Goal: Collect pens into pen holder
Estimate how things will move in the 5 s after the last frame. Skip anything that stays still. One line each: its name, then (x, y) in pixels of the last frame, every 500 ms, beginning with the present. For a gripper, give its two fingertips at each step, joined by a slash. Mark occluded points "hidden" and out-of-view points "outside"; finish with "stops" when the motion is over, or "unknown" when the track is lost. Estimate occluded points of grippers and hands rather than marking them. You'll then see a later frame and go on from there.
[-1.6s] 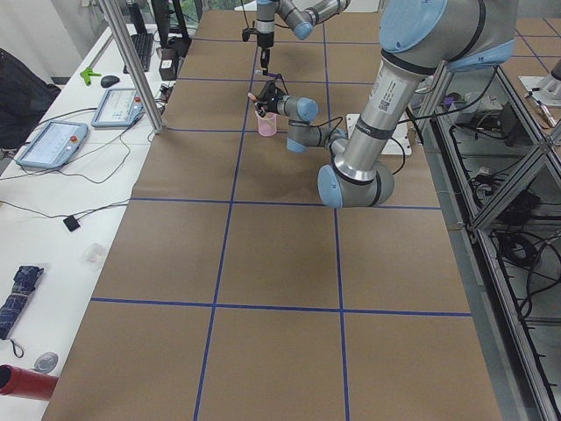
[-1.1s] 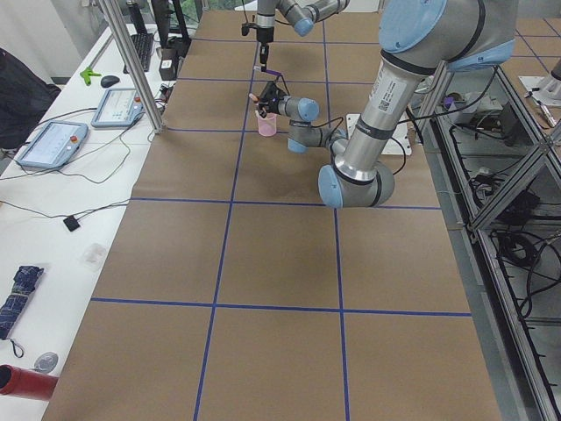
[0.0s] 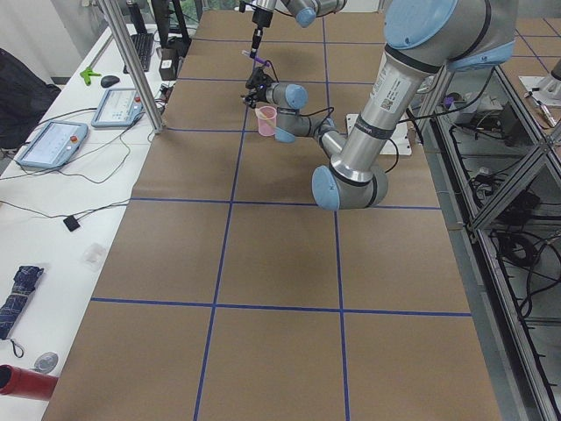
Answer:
purple pen: (255, 58) hidden hidden hidden (261, 92) hidden hidden hidden hidden hidden hidden
robot's left gripper: (243, 97)/(251, 84) (223, 106)/(230, 91) (215, 121)/(222, 102) (211, 137)/(219, 118) (210, 141)/(218, 122) (210, 142)/(217, 123) (210, 144)/(217, 125) (210, 144)/(217, 125) (207, 147)/(214, 128) (207, 161)/(216, 145) (196, 196)/(211, 180)
robot's right gripper: (252, 60)/(252, 59) (247, 58)/(247, 58) (250, 69)/(249, 68) (256, 84)/(256, 83) (257, 91)/(256, 90) (259, 98)/(258, 96) (261, 103)/(260, 101) (263, 105)/(262, 100) (267, 97)/(263, 89) (260, 72)/(258, 63) (262, 48)/(260, 38)

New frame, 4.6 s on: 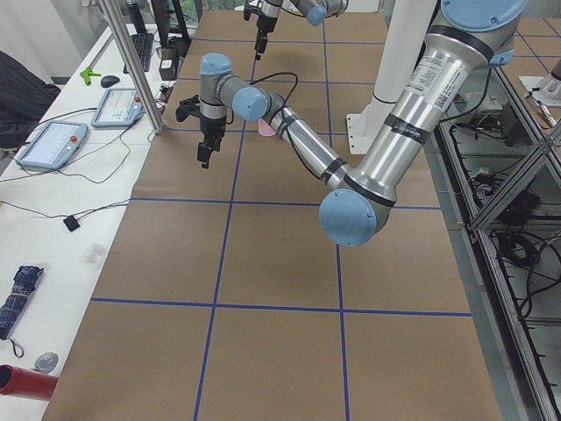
robot's left gripper: (205, 168)/(216, 152) (196, 206)/(211, 189) (201, 250)/(215, 229) (206, 285)/(221, 261) (223, 294)/(234, 266) (230, 298)/(240, 268) stops
robot's right gripper: (258, 62)/(257, 53) (262, 45)/(261, 35) (256, 34)/(258, 24) (256, 25)/(259, 18) (259, 19)/(261, 13) (261, 16)/(264, 11) (267, 11)/(270, 5) (272, 10)/(275, 3) (279, 11)/(280, 5) stops

